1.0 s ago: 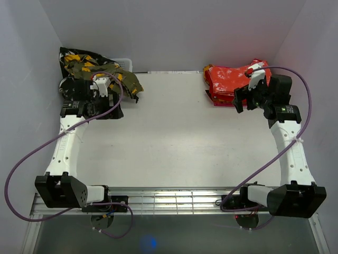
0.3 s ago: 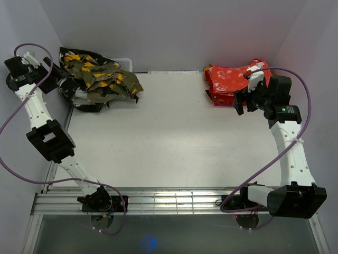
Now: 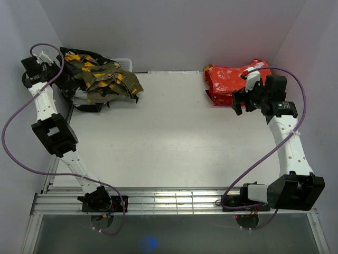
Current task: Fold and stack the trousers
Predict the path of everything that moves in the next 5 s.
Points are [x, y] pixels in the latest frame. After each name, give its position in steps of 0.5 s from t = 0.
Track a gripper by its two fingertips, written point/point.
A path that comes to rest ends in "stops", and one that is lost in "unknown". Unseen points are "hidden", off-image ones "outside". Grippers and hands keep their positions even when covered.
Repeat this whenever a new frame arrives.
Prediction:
orange and green camouflage trousers: [105, 79] [105, 79] [107, 77] [113, 75] [132, 88] [141, 95] [146, 95] [145, 99] [156, 112] [180, 120] [186, 124]
robot's left gripper: [73, 80]/[81, 70] [98, 82]/[109, 74] [107, 78]/[109, 77] [117, 55]/[117, 55] [166, 71]/[166, 71] [182, 85]/[182, 85] [185, 81]/[185, 81] [93, 81]/[99, 74] [94, 96]/[96, 93] [88, 97]/[96, 90] [95, 81]/[106, 82]
robot's right gripper: [232, 106]/[248, 98] [234, 106]/[251, 98] [235, 107]/[252, 99] [227, 101]/[242, 91] [192, 99]/[203, 83] [175, 105]/[186, 93] [178, 100]/[180, 99] [188, 98]/[188, 98] [211, 112]/[212, 111] [245, 124]/[246, 123] [249, 127]/[249, 127]

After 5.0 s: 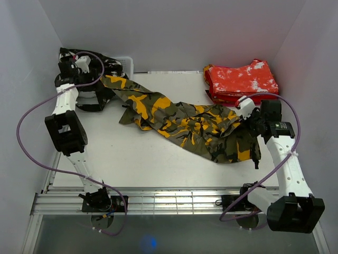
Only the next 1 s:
robot's left gripper: [93, 87]/[104, 86] [94, 79]/[103, 84] [94, 85]/[102, 91]

